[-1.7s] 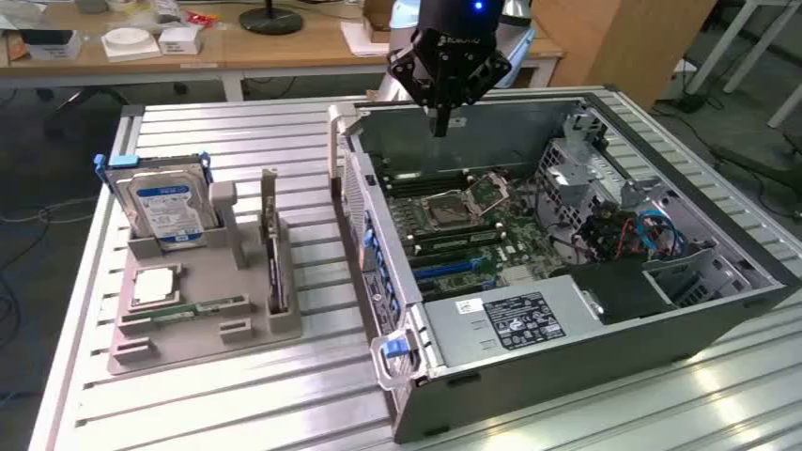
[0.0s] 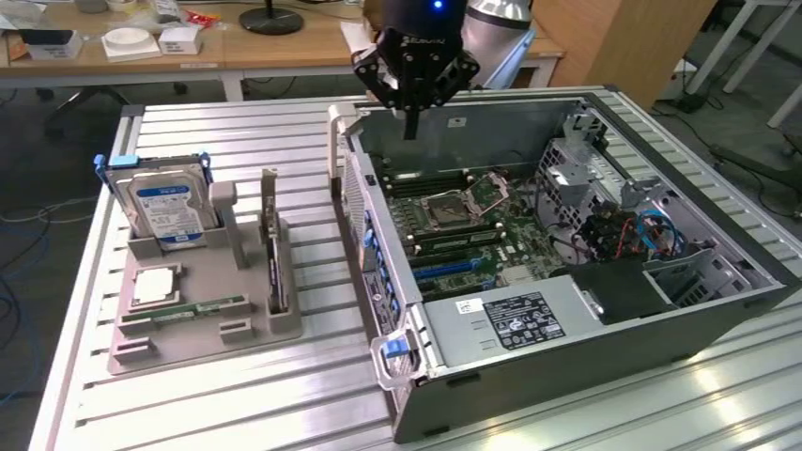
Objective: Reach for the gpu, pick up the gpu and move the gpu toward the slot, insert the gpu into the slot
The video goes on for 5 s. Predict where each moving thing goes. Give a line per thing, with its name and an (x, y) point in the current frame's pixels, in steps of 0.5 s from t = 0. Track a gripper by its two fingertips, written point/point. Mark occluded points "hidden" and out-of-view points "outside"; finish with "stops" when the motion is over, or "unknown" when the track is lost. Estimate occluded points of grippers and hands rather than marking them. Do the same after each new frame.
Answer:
gripper: (407, 137)/(407, 137) (392, 139)/(392, 139) (378, 140)/(378, 140) (364, 142)/(364, 142) (348, 143)/(348, 143) (331, 145)/(330, 145) (313, 146)/(313, 146) (296, 148)/(296, 148) (278, 150)/(278, 150) (260, 152)/(260, 152) (258, 152)/(257, 152)

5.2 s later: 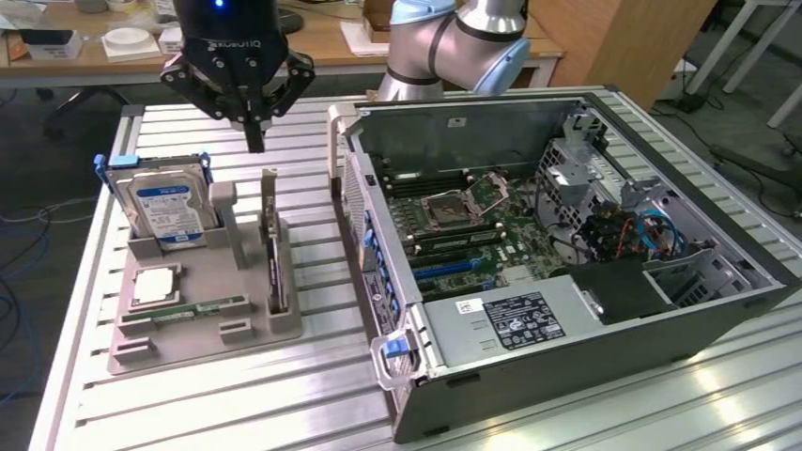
gripper: (258, 152)/(257, 152) (258, 152)/(257, 152) (267, 152)/(248, 153) (276, 150)/(238, 152) (284, 148)/(229, 152) (283, 153)/(228, 158) (283, 159)/(229, 165) (283, 165)/(230, 173) (284, 173)/(232, 181) (285, 180)/(233, 188) (286, 188)/(235, 196)

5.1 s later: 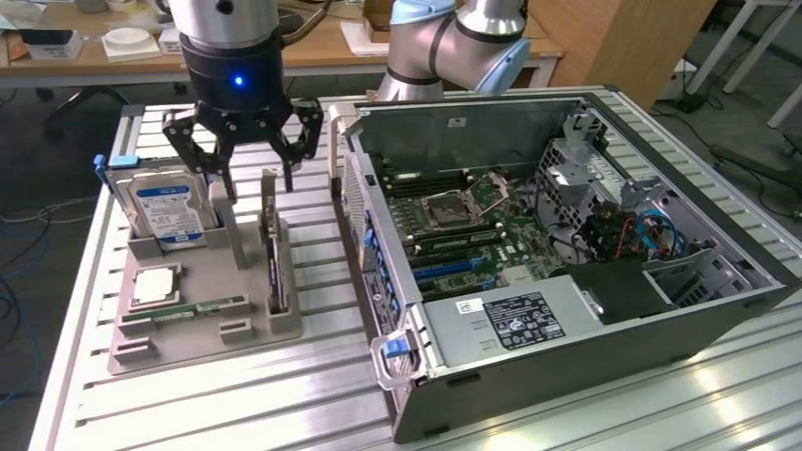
gripper: (287, 190)/(235, 198) (289, 201)/(238, 209) (290, 207)/(239, 215) (291, 213)/(241, 221) (292, 218)/(243, 226) (293, 224)/(245, 232) (294, 229)/(246, 237) (294, 235)/(247, 242) (294, 240)/(248, 247) (294, 244)/(249, 252) (295, 249)/(250, 257)

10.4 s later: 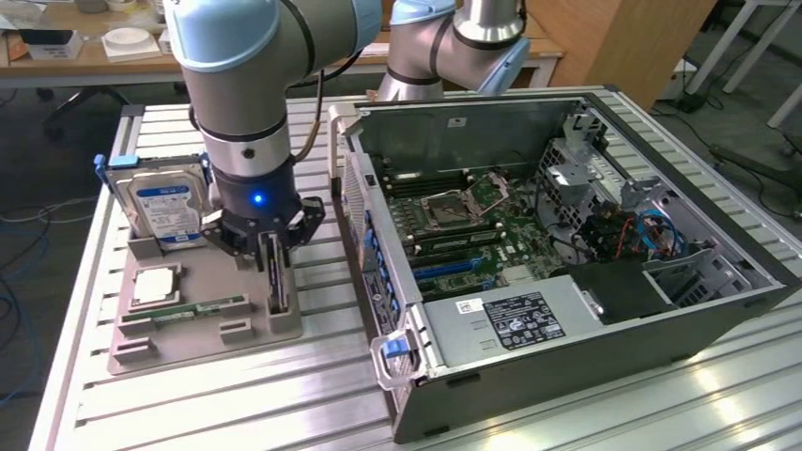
graphics card: (273, 243) (273, 243) (273, 243) (273, 243) (273, 243) (273, 243) (273, 241) (271, 234) (269, 224) (267, 211) (264, 198)
gripper: (286, 264)/(263, 268) (283, 265)/(267, 268) (283, 265)/(267, 268) (283, 265)/(268, 268) (282, 265)/(268, 267) (282, 265)/(268, 267) (281, 264)/(268, 266) (279, 253)/(266, 256) (277, 242)/(263, 244) (275, 230)/(260, 232) (273, 217)/(258, 219)

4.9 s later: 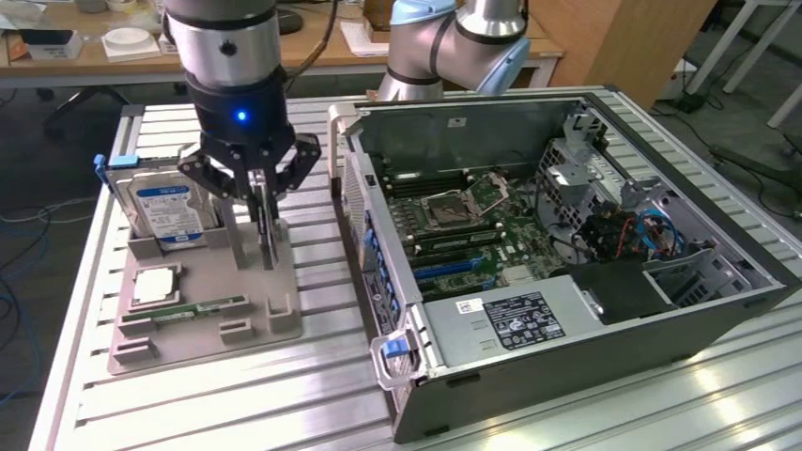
graphics card: (264, 200) (262, 187) (259, 173) (256, 158) (254, 142) (251, 123) (248, 104) (244, 85) (243, 85) (257, 84) (279, 83)
gripper: (273, 219)/(258, 222) (271, 205)/(255, 208) (268, 191)/(252, 193) (266, 175)/(249, 177) (263, 158)/(245, 160) (259, 139)/(241, 141) (256, 119)/(237, 120) (253, 101)/(233, 103) (253, 101)/(233, 103) (257, 104)/(236, 105) (284, 103)/(264, 104)

